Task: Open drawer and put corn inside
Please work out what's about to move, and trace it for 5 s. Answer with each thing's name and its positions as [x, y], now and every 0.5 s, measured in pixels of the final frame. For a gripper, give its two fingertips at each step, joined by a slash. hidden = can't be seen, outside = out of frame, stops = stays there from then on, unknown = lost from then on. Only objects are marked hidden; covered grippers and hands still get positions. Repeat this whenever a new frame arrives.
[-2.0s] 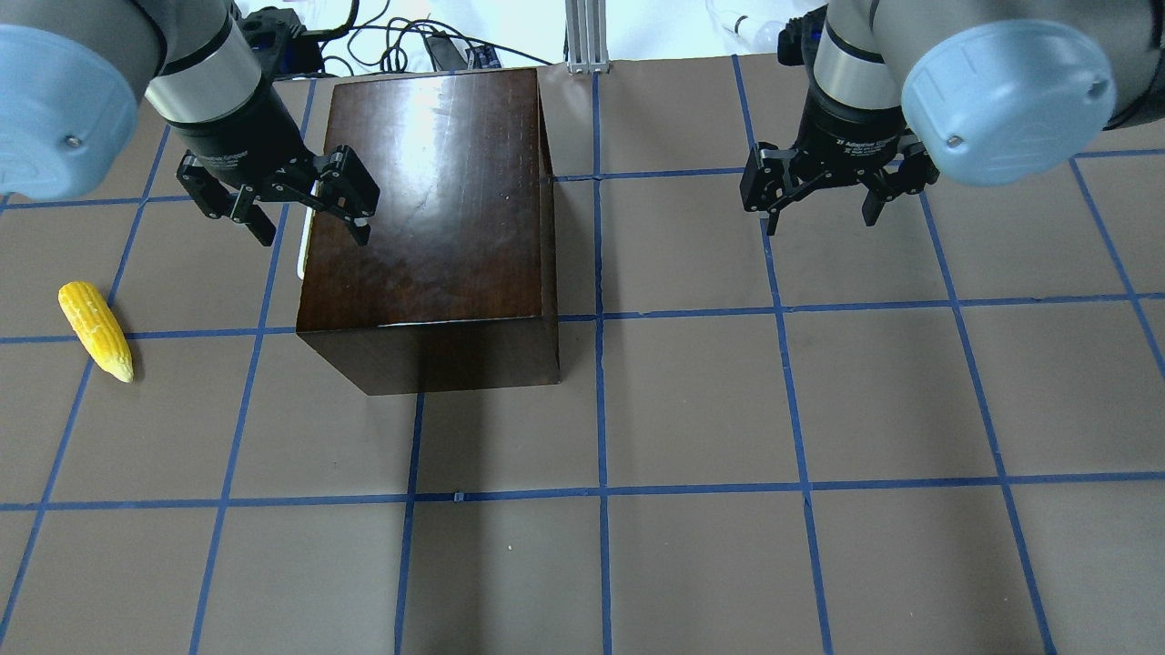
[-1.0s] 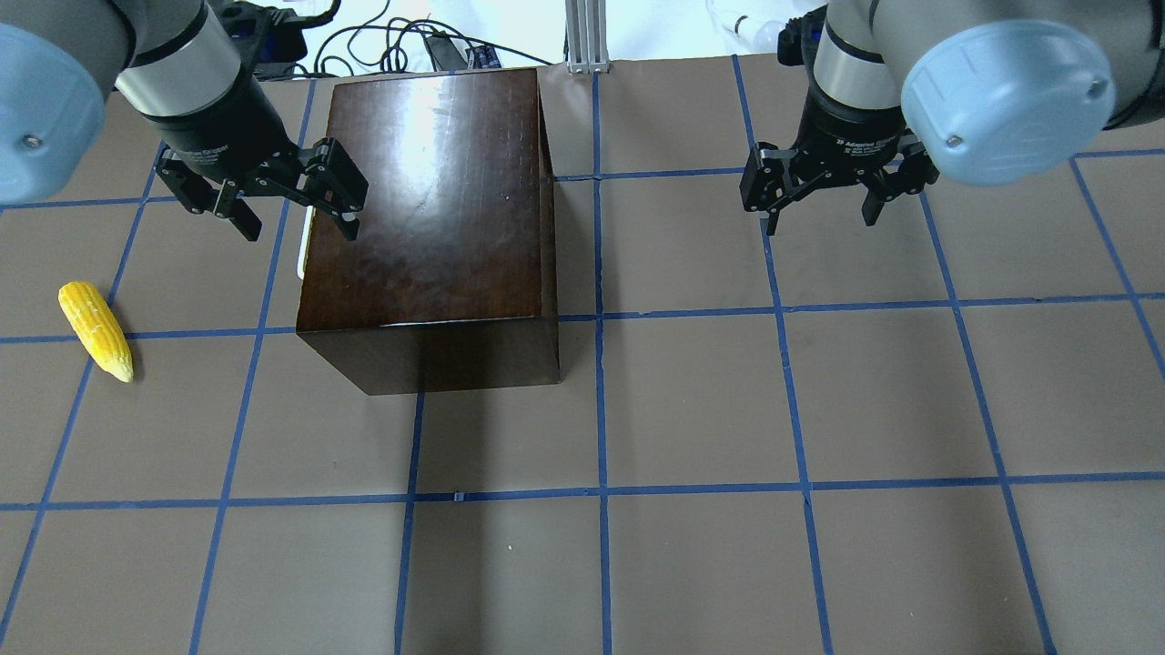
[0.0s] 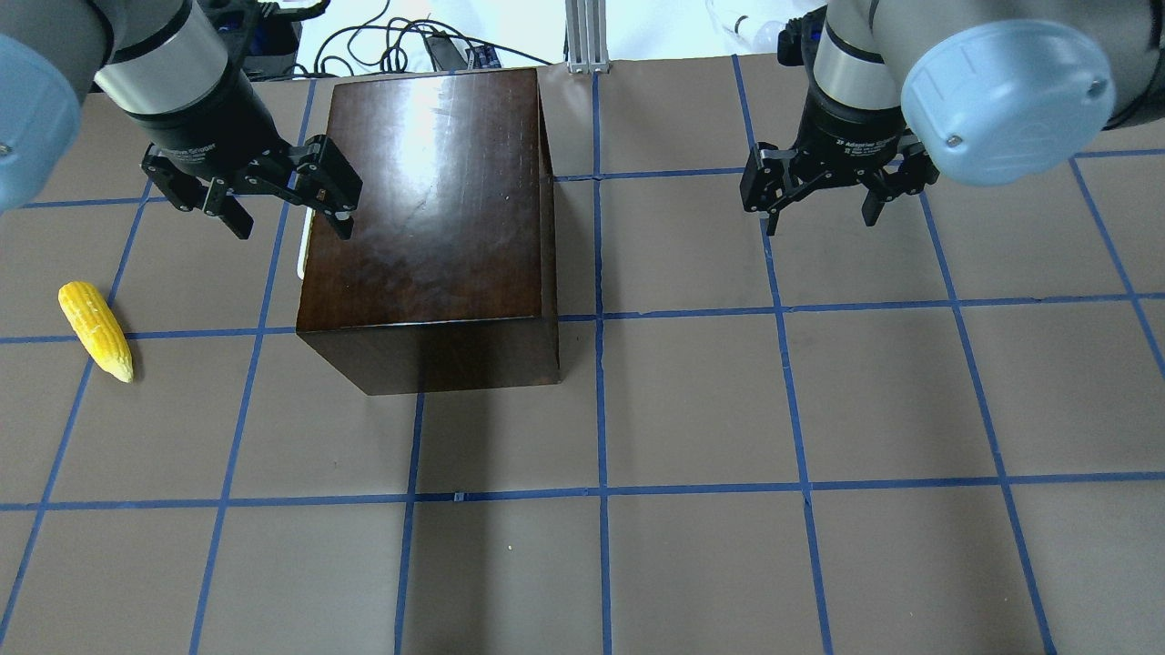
robot's left gripper: [255, 232]/[347, 232] [248, 231]/[341, 230] [213, 224]/[304, 218] [137, 206]/[224, 202] [128, 195]/[204, 193] [160, 192]/[226, 185] [208, 196]/[265, 185] [241, 213]/[292, 201] [260, 223]/[309, 208] [270, 236]/[318, 221] [276, 244]/[323, 229]

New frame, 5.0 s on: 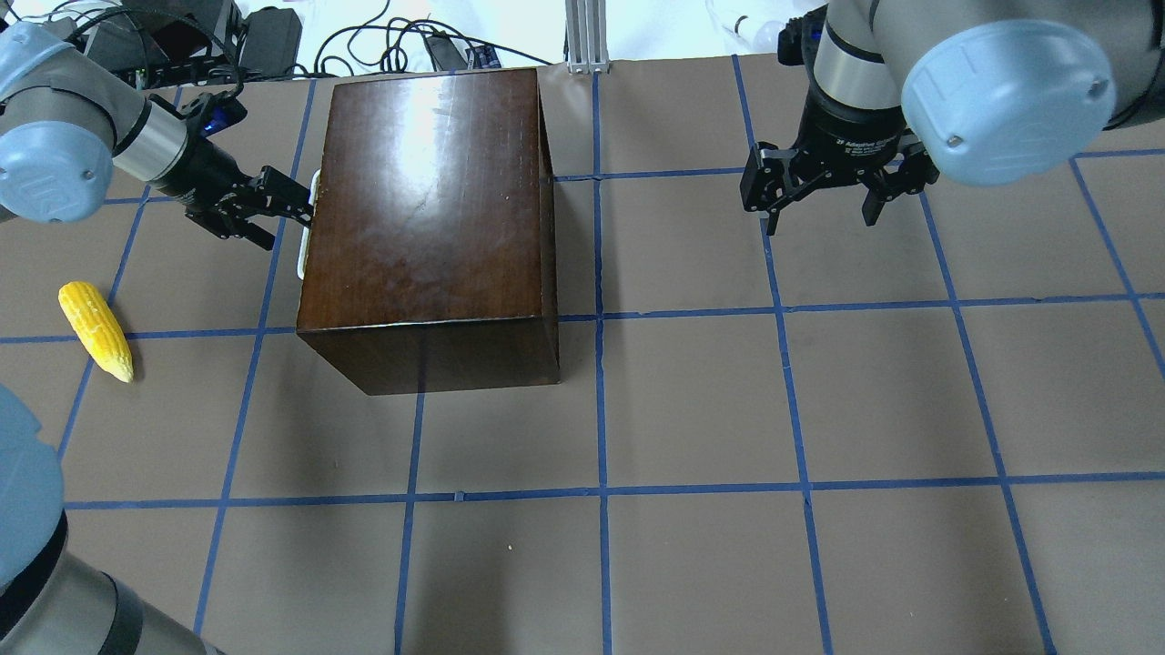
wooden drawer with white handle: [413, 224] [413, 224] [412, 224] [409, 224] [407, 224] [391, 225] [377, 227] [371, 227] [368, 227] [363, 229] [355, 230]
robot's left gripper: [276, 244]/[323, 229] [281, 248]/[326, 233] [281, 252]/[326, 238] [277, 251]/[322, 237] [275, 251]/[320, 238] [259, 253]/[303, 239] [245, 256]/[290, 244] [237, 258]/[282, 247] [236, 256]/[281, 245] [231, 257]/[276, 245] [222, 258]/[267, 247]

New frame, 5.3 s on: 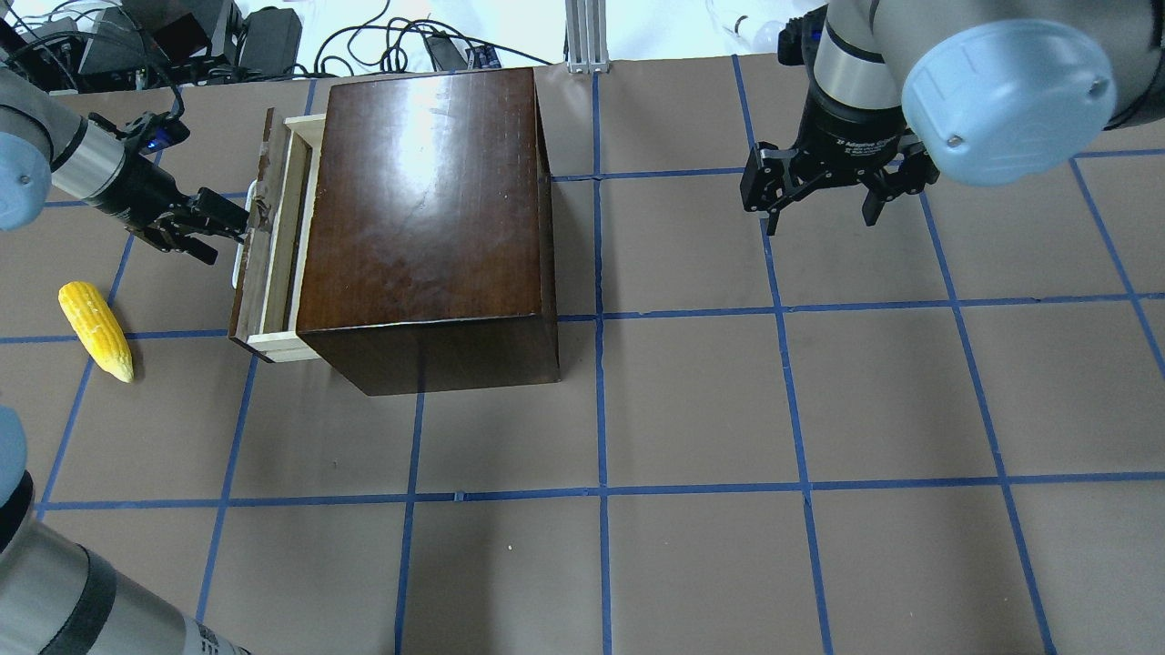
wooden drawer with white handle: [351, 231] [339, 233] [333, 234] [315, 238] [302, 240] stops
robot's left gripper: [217, 259]/[262, 248] [204, 262]/[247, 252] [195, 259]/[237, 250] [173, 261]/[214, 253] [160, 264]/[201, 257] [109, 256]/[158, 246] [33, 291]/[90, 267] [15, 315]/[78, 285] [31, 327]/[95, 301] [58, 341]/[119, 316] [74, 339]/[122, 318]

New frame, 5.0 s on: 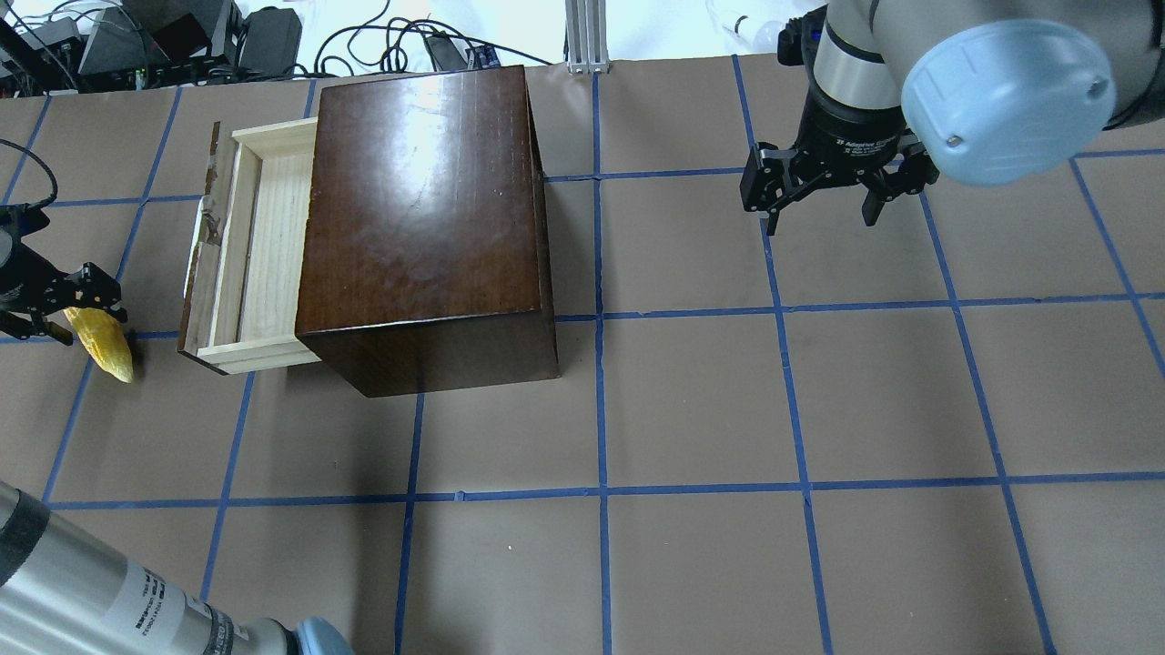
yellow corn cob: [96, 329] [74, 312] [51, 281] [33, 217] [92, 186] [176, 183] [237, 206] [263, 213] [280, 224] stops
robot's left gripper: [74, 339]/[122, 318] [80, 325]/[106, 314] [43, 278]/[71, 269] [29, 213]/[51, 208] [88, 174]/[110, 171] [196, 173]/[217, 171] [237, 199]/[256, 198] [264, 207]/[282, 205] [280, 219]/[296, 216] [256, 216]/[309, 206] [229, 202]/[293, 190]

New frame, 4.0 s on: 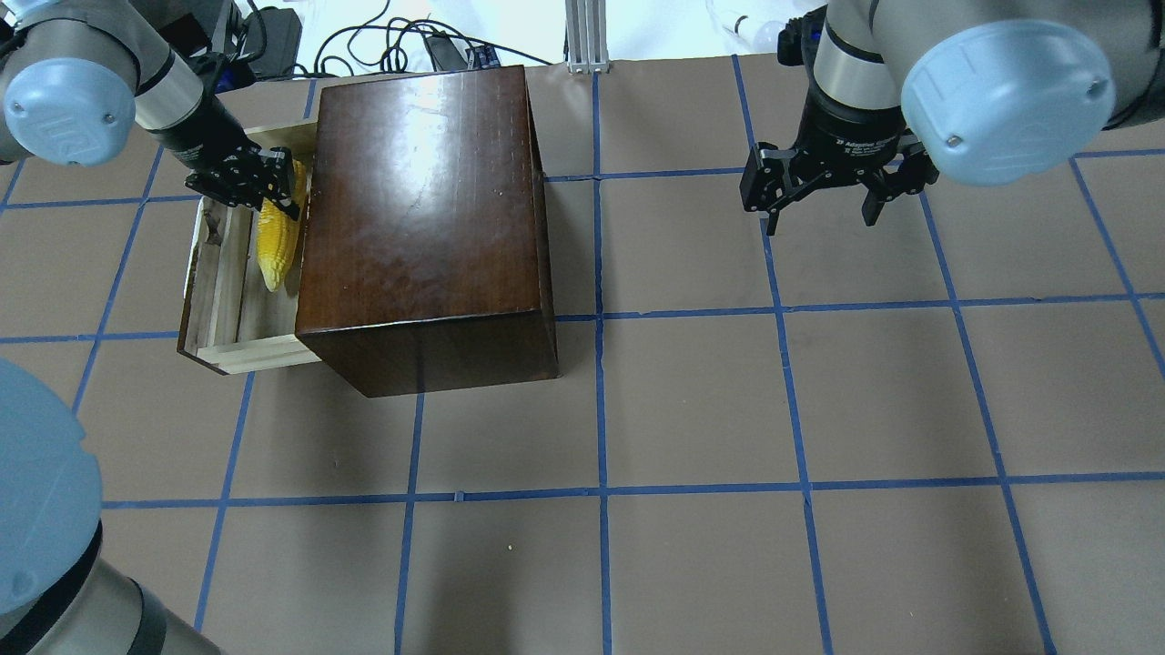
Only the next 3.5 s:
robot's left gripper: [280, 219]/[296, 216] [256, 216]/[309, 206] [229, 202]/[293, 190] [195, 174]/[270, 165] [249, 180]/[327, 180] [289, 222]/[371, 225] [284, 219]/[369, 223] [278, 214]/[364, 218]

